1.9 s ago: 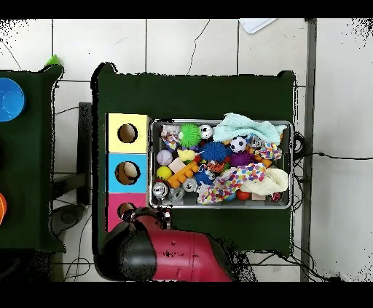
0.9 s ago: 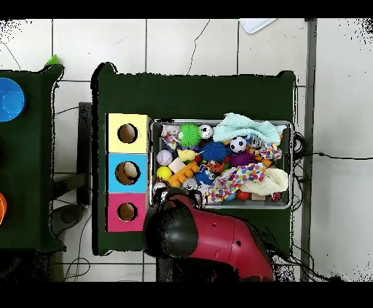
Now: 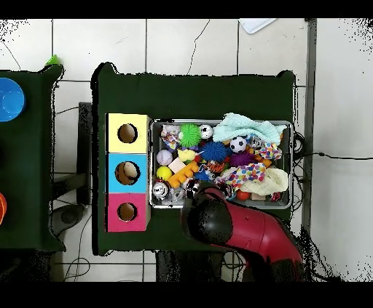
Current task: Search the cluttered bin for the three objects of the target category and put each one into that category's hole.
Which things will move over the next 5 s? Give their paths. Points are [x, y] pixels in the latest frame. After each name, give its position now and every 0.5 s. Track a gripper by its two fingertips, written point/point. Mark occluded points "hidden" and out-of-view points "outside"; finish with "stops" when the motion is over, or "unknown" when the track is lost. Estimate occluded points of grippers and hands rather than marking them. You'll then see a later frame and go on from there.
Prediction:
gripper: [205, 179]/[218, 181] [211, 179]/[224, 180] [212, 179]/[225, 180] [211, 178]/[223, 179] [194, 183]/[207, 183] [180, 196]/[192, 195] [177, 208]/[189, 207] [176, 211]/[187, 210] [172, 207]/[183, 206] [168, 204]/[180, 202] [166, 197]/[177, 195]

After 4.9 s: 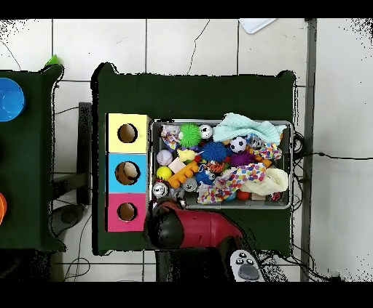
gripper: [165, 200]/[177, 198] [171, 192]/[183, 191] [181, 186]/[192, 185] [181, 189]/[192, 188] [177, 194]/[188, 192] [177, 196]/[188, 194] [181, 197]/[192, 194] [179, 198]/[189, 195] [179, 196]/[189, 193] [178, 195]/[189, 192] [173, 192]/[184, 190]

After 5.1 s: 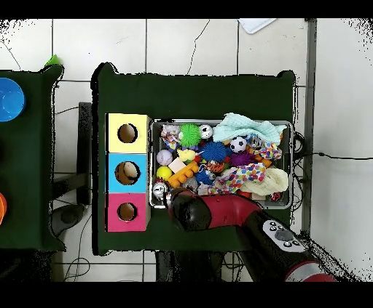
gripper: [171, 192]/[182, 189] [170, 192]/[181, 189] [170, 192]/[181, 189] [175, 191]/[186, 188] [180, 190]/[191, 188] [179, 189]/[189, 187] [178, 191]/[188, 189] [179, 194]/[189, 192] [181, 195]/[191, 193] stops

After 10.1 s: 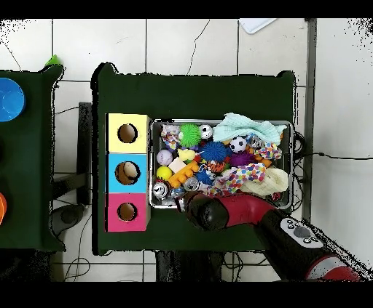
gripper: [180, 197]/[190, 193] [182, 192]/[191, 189] [187, 188]/[187, 188] [184, 187]/[184, 187] [189, 183]/[189, 183] [191, 183]/[191, 183] [185, 185]/[196, 181] [182, 186]/[193, 183] [179, 190]/[189, 186] stops

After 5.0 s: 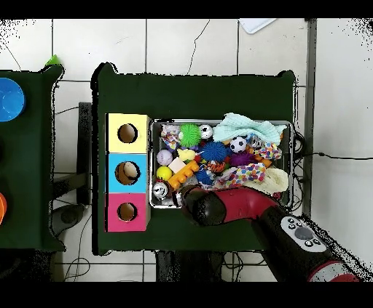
gripper: [179, 191]/[189, 187] [175, 192]/[185, 188] [171, 193]/[181, 189] [173, 194]/[183, 190] [175, 195]/[185, 191] [176, 197]/[186, 193] [176, 201]/[186, 197] stops

